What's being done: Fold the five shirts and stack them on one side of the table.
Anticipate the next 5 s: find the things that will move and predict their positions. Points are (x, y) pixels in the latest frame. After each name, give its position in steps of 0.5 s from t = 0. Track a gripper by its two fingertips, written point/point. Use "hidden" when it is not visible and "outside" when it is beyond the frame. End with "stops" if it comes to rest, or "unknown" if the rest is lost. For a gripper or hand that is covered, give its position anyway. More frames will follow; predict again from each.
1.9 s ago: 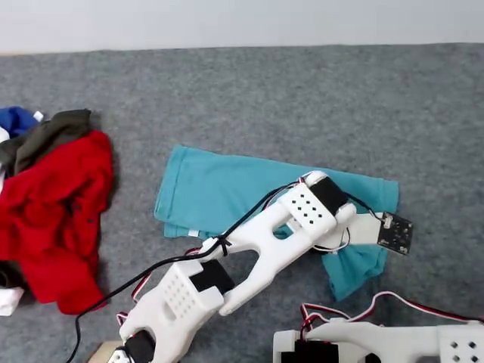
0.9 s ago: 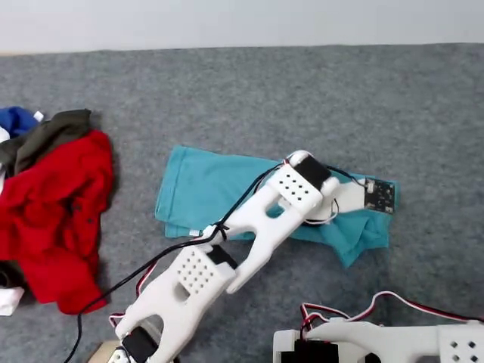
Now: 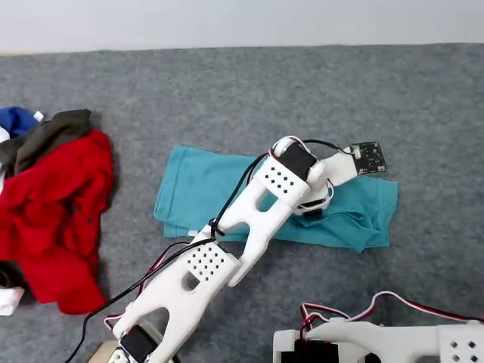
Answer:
left gripper: (300, 209)/(302, 213) (293, 203)/(296, 209) (298, 195)/(309, 211) (308, 207)/(318, 223) (307, 208)/(313, 217) (292, 199)/(295, 204) (283, 181)/(290, 190) (235, 131)/(251, 139) (135, 128)/(152, 129) (81, 164)/(96, 162) (73, 173)/(87, 171)
right gripper: outside outside outside outside outside outside outside (442, 257)/(451, 262) (399, 216)/(409, 217) (370, 195)/(380, 194) (364, 190)/(374, 188)

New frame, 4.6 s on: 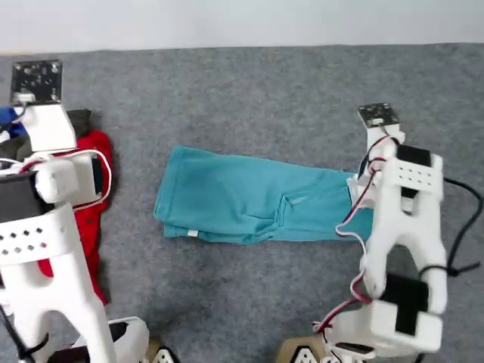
left gripper: (73, 172)/(87, 170) (73, 173)/(87, 171) (74, 174)/(87, 172) (75, 176)/(88, 174) (68, 182)/(81, 180) (44, 205)/(56, 199) (9, 243)/(18, 236) outside (2, 265)/(11, 257) stops
right gripper: (365, 193)/(375, 191) (364, 189)/(374, 187) (362, 186)/(372, 183) (359, 199)/(368, 196) (346, 178)/(355, 175) (289, 170)/(302, 166) (211, 189)/(230, 183) (162, 198)/(187, 189) (155, 206)/(182, 195) (158, 213)/(184, 201) (166, 210)/(172, 208)

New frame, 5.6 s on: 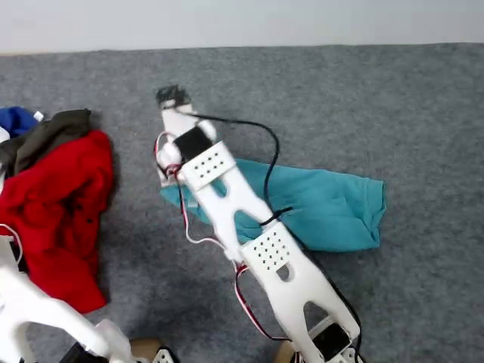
teal shirt: (277, 202) (289, 201) (309, 208) (320, 212) (327, 213) stops
left gripper: (2, 264)/(11, 256) (5, 242)/(14, 235) (11, 235)/(21, 228) (25, 235)/(35, 230) (47, 236)/(58, 233) (49, 235)/(60, 232) (62, 230)/(73, 230) (88, 228)/(99, 230) (93, 228)/(103, 230) (102, 229)/(113, 232) (110, 229)/(121, 233)
right gripper: (181, 180)/(187, 178) (215, 166)/(220, 165) (292, 195)/(297, 196) (342, 215)/(347, 216) (364, 218)/(371, 221) (361, 215)/(374, 219) (350, 202)/(365, 204) (317, 205)/(329, 198) (314, 212)/(321, 204) (329, 211)/(334, 205) (349, 206)/(353, 201)

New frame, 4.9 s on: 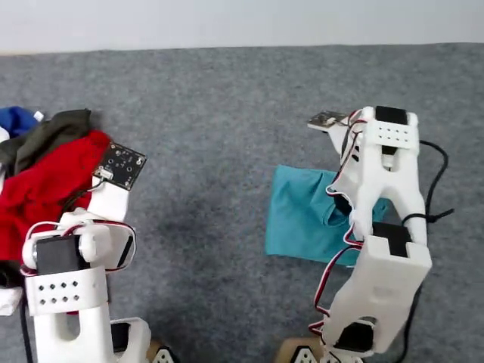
teal shirt: (326, 215) (327, 215) (332, 213) (336, 211) (340, 209) (347, 206) stops
right gripper: (347, 210)/(351, 206) (358, 188)/(362, 184) (380, 189)/(386, 186) (380, 187)/(385, 185) (380, 185)/(385, 183) (396, 178)/(402, 176) (386, 166)/(399, 162) (358, 194)/(371, 189) (367, 211)/(375, 207) (379, 221)/(386, 218) (380, 189)/(389, 186)

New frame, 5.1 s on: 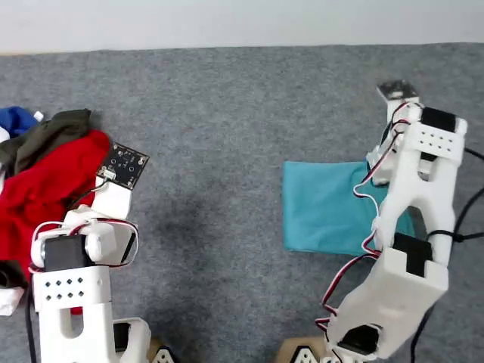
teal shirt: (348, 208) (348, 208) (348, 208) (348, 208) (347, 208) (346, 209) (346, 209) (346, 209) (350, 208) (358, 207) (354, 207)
right gripper: (380, 180)/(389, 178) (381, 182)/(389, 181) (387, 181)/(395, 180) (393, 188)/(401, 189) (399, 206)/(407, 211) (398, 225)/(407, 234) (390, 237)/(401, 247) (390, 236)/(399, 244) (399, 237)/(405, 241) (417, 232)/(422, 237) (411, 236)/(417, 242)

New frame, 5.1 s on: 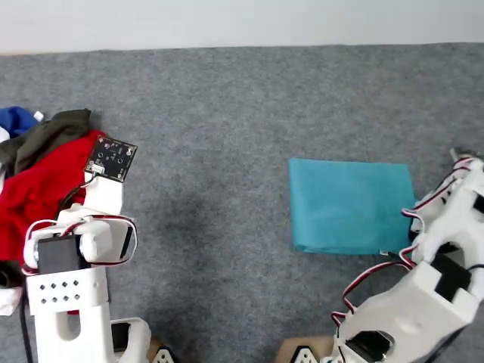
teal shirt: (353, 207) (353, 207) (352, 207) (345, 205) (327, 200) stops
right gripper: (409, 237)/(415, 244) (406, 227)/(415, 235) (393, 229)/(402, 237) (386, 225)/(392, 229) (363, 211)/(370, 215) (371, 199)/(382, 203) (359, 192)/(370, 193) (354, 192)/(365, 192) (349, 194)/(359, 194) (346, 209)/(355, 209) (342, 225)/(350, 225)

